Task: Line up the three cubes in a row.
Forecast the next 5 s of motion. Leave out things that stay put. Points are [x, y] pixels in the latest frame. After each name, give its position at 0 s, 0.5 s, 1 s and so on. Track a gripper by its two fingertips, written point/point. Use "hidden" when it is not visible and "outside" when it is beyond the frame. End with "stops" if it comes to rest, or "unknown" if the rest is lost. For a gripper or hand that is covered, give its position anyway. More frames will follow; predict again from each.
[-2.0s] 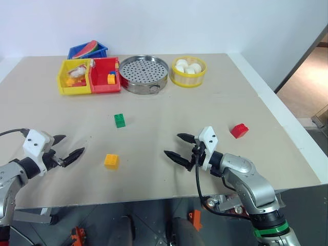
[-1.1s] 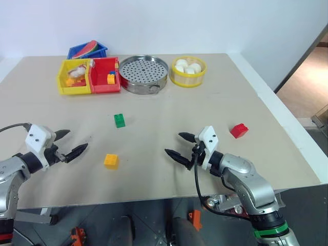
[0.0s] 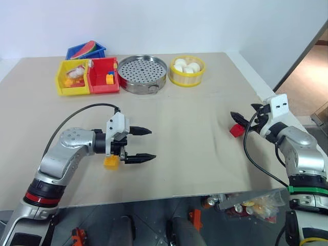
red cube: [239, 131] [239, 131] [235, 126] [209, 126] [177, 137] [175, 141] stops
left gripper: [152, 132]/[156, 156] [153, 131]/[158, 155] [151, 129]/[157, 152] [135, 128]/[145, 148] [116, 129]/[129, 148] [111, 133]/[125, 151] [104, 119]/[121, 134] [89, 105]/[114, 108] [98, 113]/[123, 115] [104, 117]/[129, 119] [107, 119]/[132, 121]
right gripper: [251, 105]/[230, 112] [247, 118]/[228, 125] [239, 123]/[226, 128] [212, 122]/[203, 131] [178, 130]/[174, 144] [175, 134]/[173, 148] [173, 123]/[174, 143] [170, 115]/[170, 138] [173, 112]/[173, 135] [174, 108]/[172, 130] [173, 106]/[170, 124]

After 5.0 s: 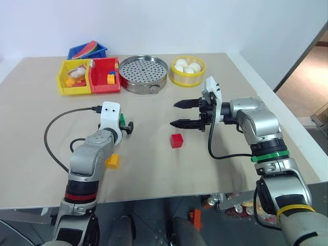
green cube: [119, 120] [119, 120] [119, 120] [119, 120] [119, 120] [120, 118] [125, 116] [145, 130] [155, 141] [157, 144] [156, 144]
left gripper: [107, 119]/[132, 121] [109, 118]/[133, 120] [110, 118]/[129, 120] [112, 118]/[126, 120] [113, 117]/[125, 119] [114, 116]/[124, 119] [119, 114]/[129, 119] [140, 126]/[146, 135] [150, 136]/[155, 146] [152, 139]/[157, 148] [152, 139]/[156, 149]
right gripper: [173, 106]/[170, 124] [175, 105]/[171, 124] [176, 105]/[172, 125] [176, 106]/[172, 125] [177, 106]/[172, 125] [177, 106]/[173, 126] [178, 107]/[175, 126] [180, 107]/[176, 127] [183, 108]/[179, 128] stops

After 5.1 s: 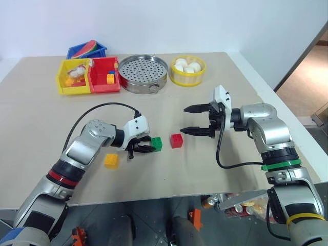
yellow cube: [112, 161] [112, 161] [112, 161] [112, 161] [112, 161] [112, 161] [112, 161] [113, 160] [116, 158] [127, 148] [129, 145]
left gripper: [152, 139]/[156, 149] [148, 131]/[153, 145] [144, 121]/[150, 141] [122, 112]/[139, 130] [107, 131]/[129, 144] [105, 143]/[127, 153] [104, 149]/[125, 156] [109, 153]/[125, 158] [114, 150]/[125, 156] [128, 139]/[135, 150] [132, 136]/[137, 147]
right gripper: [183, 110]/[179, 130] [180, 111]/[179, 132] [176, 111]/[177, 134] [173, 113]/[175, 138] [173, 116]/[175, 141] [175, 117]/[176, 141] [176, 117]/[177, 141] [177, 117]/[177, 141] [177, 116]/[177, 141] [176, 114]/[177, 137] [178, 114]/[178, 138]

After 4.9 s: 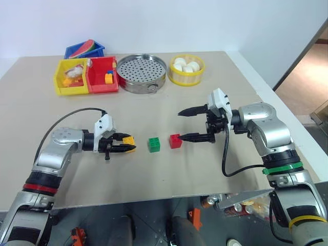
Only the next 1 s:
left gripper: [131, 136]/[136, 147] [134, 139]/[138, 150] [135, 141]/[138, 154]

